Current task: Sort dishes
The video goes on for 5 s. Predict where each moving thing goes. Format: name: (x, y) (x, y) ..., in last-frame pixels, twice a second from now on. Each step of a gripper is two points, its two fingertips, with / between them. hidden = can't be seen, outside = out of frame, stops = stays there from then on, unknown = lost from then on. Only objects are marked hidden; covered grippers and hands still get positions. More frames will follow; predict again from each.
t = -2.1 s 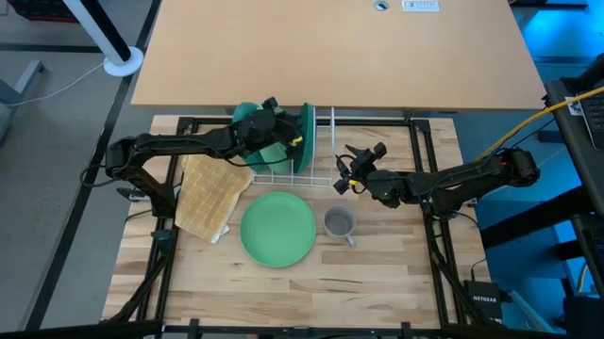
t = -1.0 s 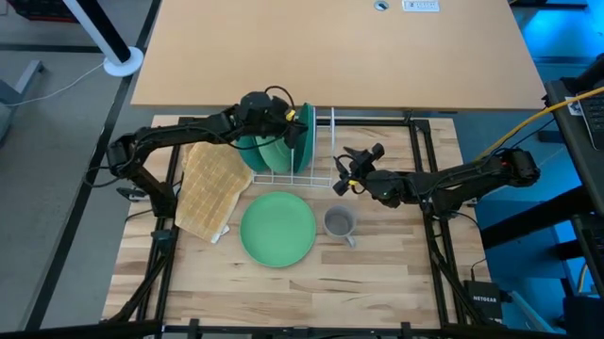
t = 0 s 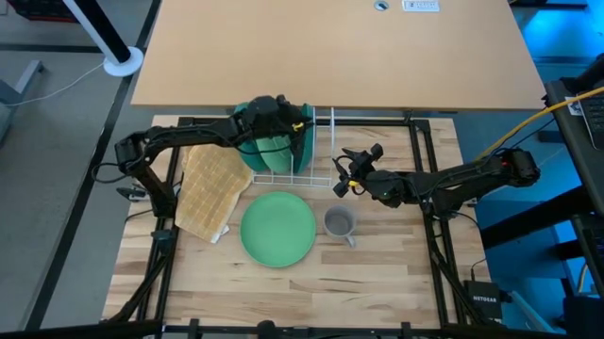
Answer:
robot's left gripper: (311, 120)/(313, 124) (300, 117)/(302, 121) (290, 118)/(292, 122) (281, 125)/(282, 129) (276, 126)/(278, 130) (271, 161)/(272, 166) (270, 242)/(269, 247) (271, 251)/(270, 261) (272, 256)/(270, 269) (272, 254)/(269, 267) (274, 259)/(274, 262)
robot's right gripper: (333, 159)/(342, 150) (333, 159)/(342, 150) (333, 159)/(342, 150) (333, 159)/(342, 150) (334, 160)/(343, 150) (333, 162)/(341, 153) (329, 170)/(336, 159) stops

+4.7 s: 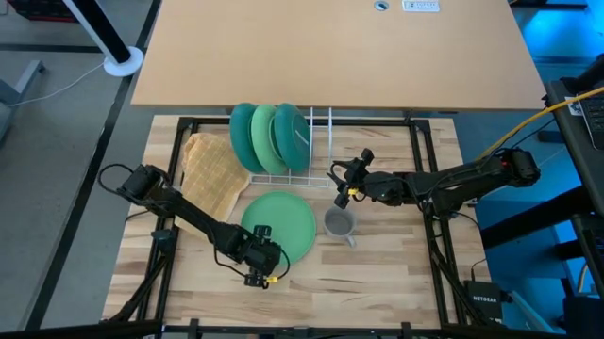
light green plate: (277, 229) (281, 226) (281, 232) (302, 192) (314, 140) (322, 122) (322, 124) (313, 130) (311, 133) (309, 136) (308, 139)
white wire dish rack: (291, 151) (291, 151) (291, 151) (291, 151) (292, 151) (296, 151) (293, 152) (281, 153) stops
teal plate: (249, 137) (249, 137) (249, 137) (249, 137) (250, 138) (253, 139) (250, 139) (239, 138) stops
light green plate: (270, 139) (270, 139) (270, 139) (270, 139) (272, 140) (275, 140) (272, 140) (259, 140) stops
robot's left gripper: (272, 254)/(270, 265) (279, 262)/(279, 263) (283, 257)/(283, 257) (305, 214)/(305, 214) (317, 153)/(317, 153) (320, 136)/(320, 136) (327, 130)/(327, 130) (318, 133)/(318, 133) (314, 135)/(316, 136) (308, 137)/(313, 142) (302, 124)/(308, 129)
robot's right gripper: (327, 173)/(334, 162) (329, 169)/(336, 158) (350, 147)/(360, 136) (373, 132)/(384, 122) (369, 145)/(378, 135) (363, 153)/(372, 143) (357, 158)/(365, 148) stops

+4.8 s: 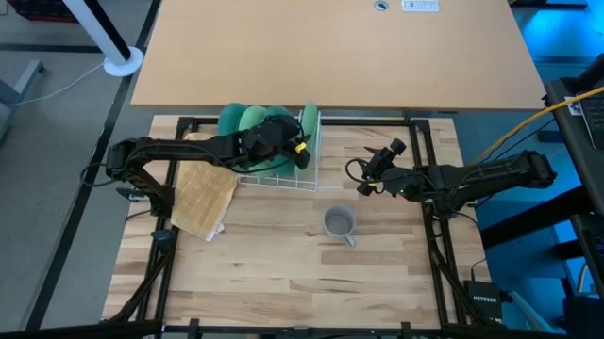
light green plate: (308, 137) (308, 140) (308, 143) (308, 144) (303, 140) (296, 136) (292, 136) (291, 136) (292, 138) (290, 138) (287, 139)
teal plate: (280, 140) (280, 140) (280, 140) (280, 140) (279, 140) (275, 139) (271, 138) (268, 138) stops
white wire dish rack: (278, 153) (278, 153) (278, 153) (278, 153) (278, 152) (275, 150) (271, 150) (268, 150) stops
teal plate: (237, 138) (237, 138) (237, 138) (237, 138) (236, 138) (232, 138) (227, 138) (225, 138) stops
light green plate: (257, 141) (257, 141) (257, 141) (257, 141) (256, 141) (252, 140) (247, 139) (244, 139) stops
robot's left gripper: (305, 129)/(310, 134) (300, 123)/(308, 130) (303, 114)/(311, 125) (312, 115)/(319, 126) (305, 116)/(310, 127) (295, 119)/(301, 130) (285, 121)/(292, 131) (285, 125)/(293, 135) (283, 122)/(292, 132) (275, 110)/(284, 118) (271, 112)/(281, 119)

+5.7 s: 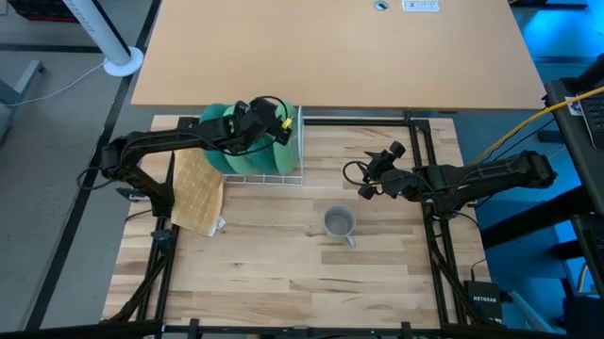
robot's left gripper: (269, 110)/(279, 116) (260, 111)/(271, 117) (284, 120)/(293, 127) (287, 127)/(293, 131) (287, 132)/(293, 134) (290, 128)/(291, 129) (292, 127)/(292, 127) (294, 129)/(294, 129) stops
robot's right gripper: (358, 163)/(365, 153) (359, 164)/(367, 154) (350, 165)/(358, 155) (344, 170)/(351, 160) (342, 171)/(349, 160) (341, 171)/(349, 161) (324, 177)/(331, 166) (301, 185)/(307, 175) (283, 190)/(289, 180) (278, 187)/(285, 177) (279, 188)/(286, 178)

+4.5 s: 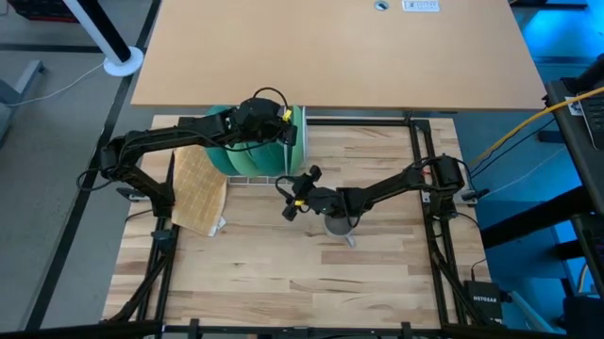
robot's left gripper: (296, 128)/(296, 128) (294, 127)/(298, 128) (290, 130)/(296, 132) (296, 129)/(300, 130) (298, 131)/(299, 131) (299, 133)/(300, 133) (302, 139)/(302, 139) (303, 141)/(303, 141) (299, 140)/(299, 140) (301, 141)/(301, 141) (299, 146)/(299, 146)
robot's right gripper: (278, 187)/(285, 177) (279, 188)/(286, 178) (279, 188)/(286, 178) (281, 184)/(288, 175) (286, 174)/(295, 166) (283, 183)/(291, 175) (280, 183)/(288, 174) (283, 178)/(293, 170) (284, 177)/(293, 170) (275, 182)/(283, 173) (283, 177)/(292, 170)

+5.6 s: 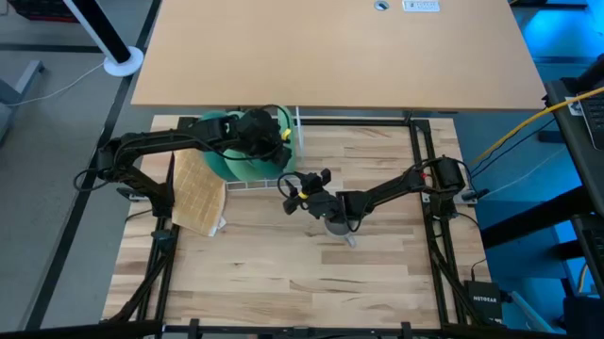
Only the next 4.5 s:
light green plate: (276, 142) (271, 144) (271, 143) (271, 142) (276, 143) (279, 144) (276, 139) (271, 136) (266, 134) (263, 132)
teal plate: (263, 144) (259, 144) (257, 143) (255, 142) (254, 142) (253, 142) (252, 141) (248, 140) stops
white wire dish rack: (262, 154) (258, 154) (256, 154) (254, 153) (254, 153) (254, 153) (253, 152) (250, 150) stops
teal plate: (219, 146) (215, 145) (213, 143) (210, 139) (210, 139) (210, 139) (209, 139) (205, 138) stops
light green plate: (241, 146) (237, 146) (234, 144) (230, 142) (230, 142) (230, 142) (229, 142) (225, 141) stops
robot's left gripper: (289, 156)/(290, 156) (284, 159)/(285, 159) (278, 158)/(279, 159) (275, 155)/(280, 160) (275, 136)/(278, 141) (286, 139)/(287, 146) (276, 127)/(278, 135) (264, 128)/(266, 135) (257, 132)/(261, 138) (256, 142)/(259, 149)
robot's right gripper: (285, 179)/(295, 172) (287, 180)/(296, 173) (289, 180)/(298, 173) (289, 180)/(298, 173) (289, 179)/(298, 172) (291, 179)/(300, 170) (298, 177)/(308, 169) stops

